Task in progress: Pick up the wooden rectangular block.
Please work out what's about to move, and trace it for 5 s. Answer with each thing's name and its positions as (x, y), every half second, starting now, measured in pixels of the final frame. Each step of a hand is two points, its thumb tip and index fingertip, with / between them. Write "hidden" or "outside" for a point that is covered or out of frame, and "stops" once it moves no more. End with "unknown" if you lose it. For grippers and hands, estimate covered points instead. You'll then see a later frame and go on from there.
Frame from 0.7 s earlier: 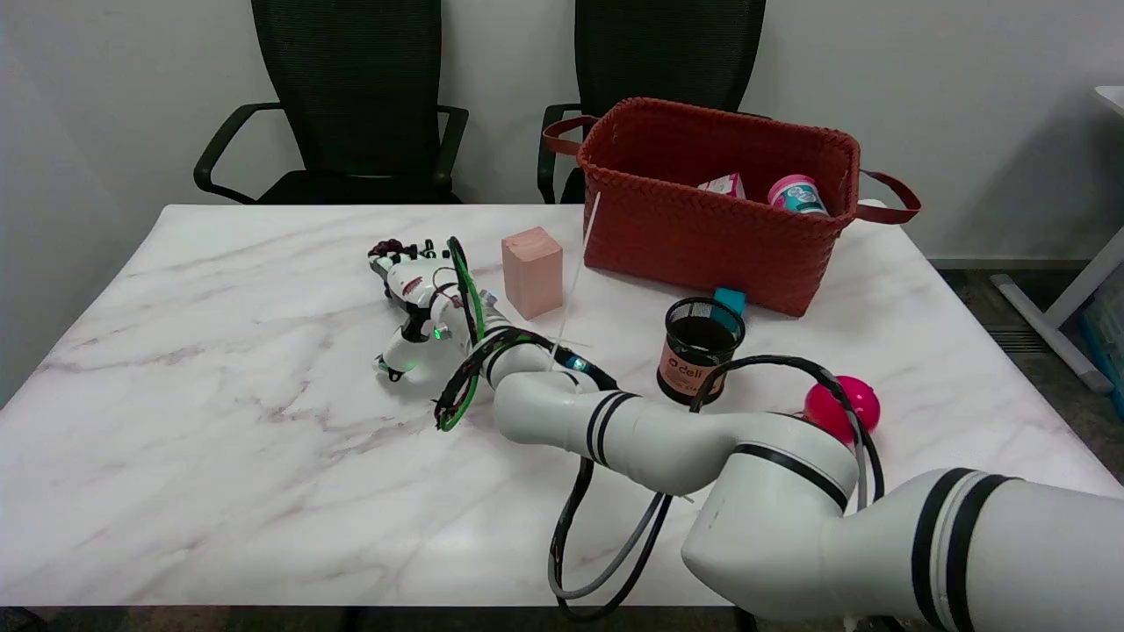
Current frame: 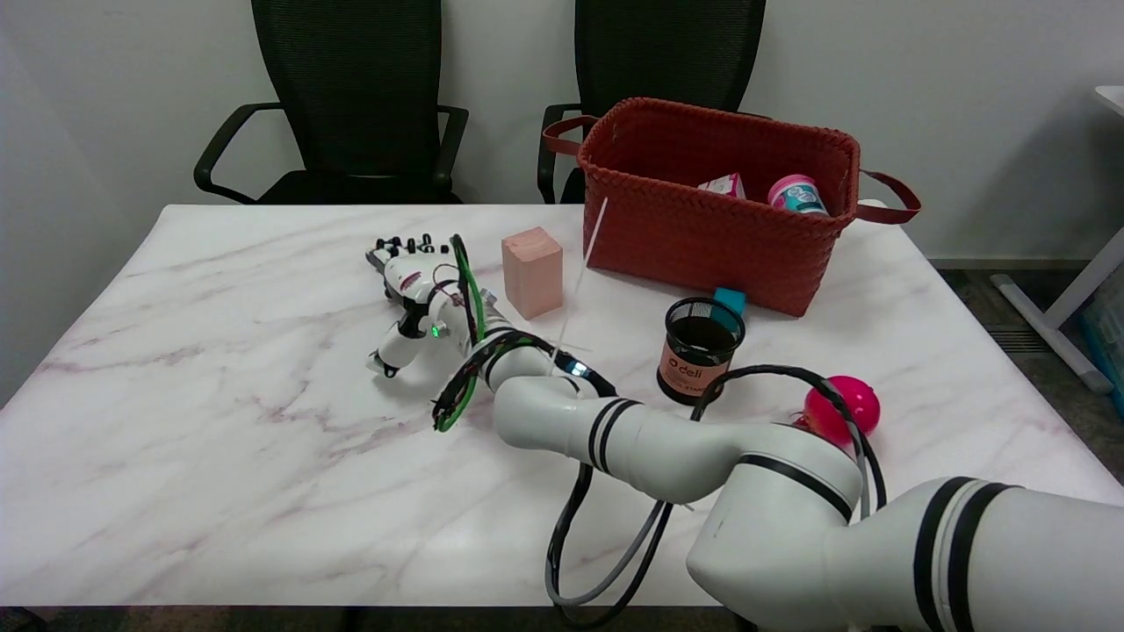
white robot hand: (374, 363)/(369, 255) (377, 328)/(397, 209) (404, 287)/(454, 177) (437, 244)/(518, 147) (457, 251)/(559, 158) (465, 258)/(564, 176) (473, 265)/(569, 194) (481, 272)/(574, 212) (482, 272)/(564, 221) (482, 272)/(554, 229) (484, 269)/(547, 238)

